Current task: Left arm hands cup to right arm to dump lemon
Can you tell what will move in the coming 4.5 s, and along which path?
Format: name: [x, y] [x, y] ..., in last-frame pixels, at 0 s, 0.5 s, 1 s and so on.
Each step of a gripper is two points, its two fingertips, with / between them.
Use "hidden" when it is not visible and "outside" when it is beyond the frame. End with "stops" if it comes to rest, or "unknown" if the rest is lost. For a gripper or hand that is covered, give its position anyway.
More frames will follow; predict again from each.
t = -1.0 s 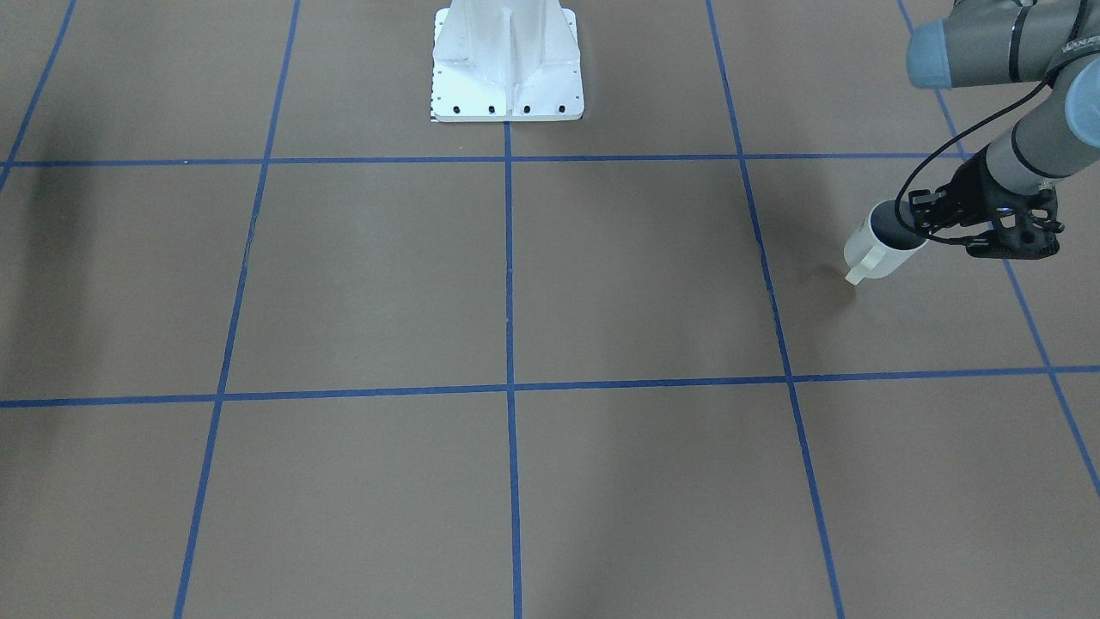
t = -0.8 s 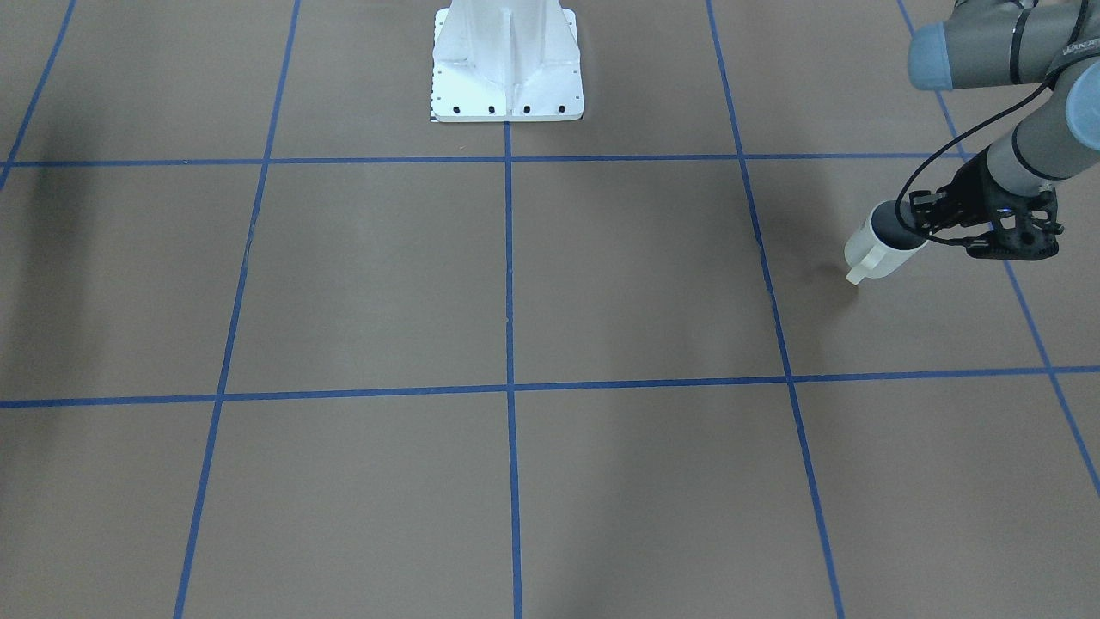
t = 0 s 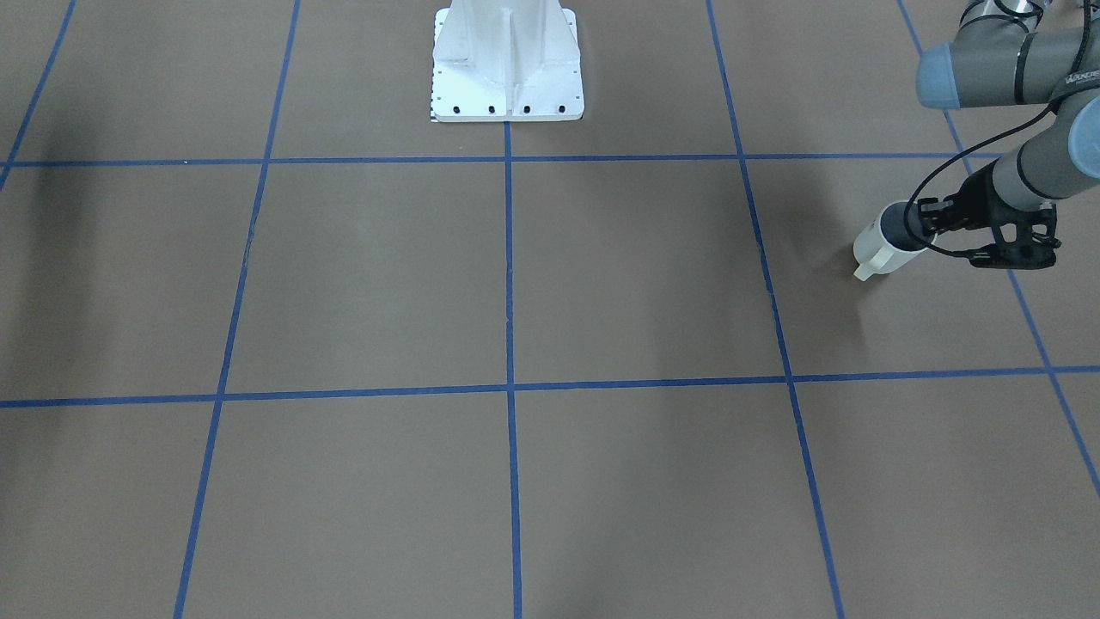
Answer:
robot's left gripper: [927, 231]/[924, 230] [943, 237]/[920, 236] [1005, 236]/[943, 233] outside/[1041, 214] outside/[1083, 197] outside/[1085, 196] outside/[1087, 199] stops

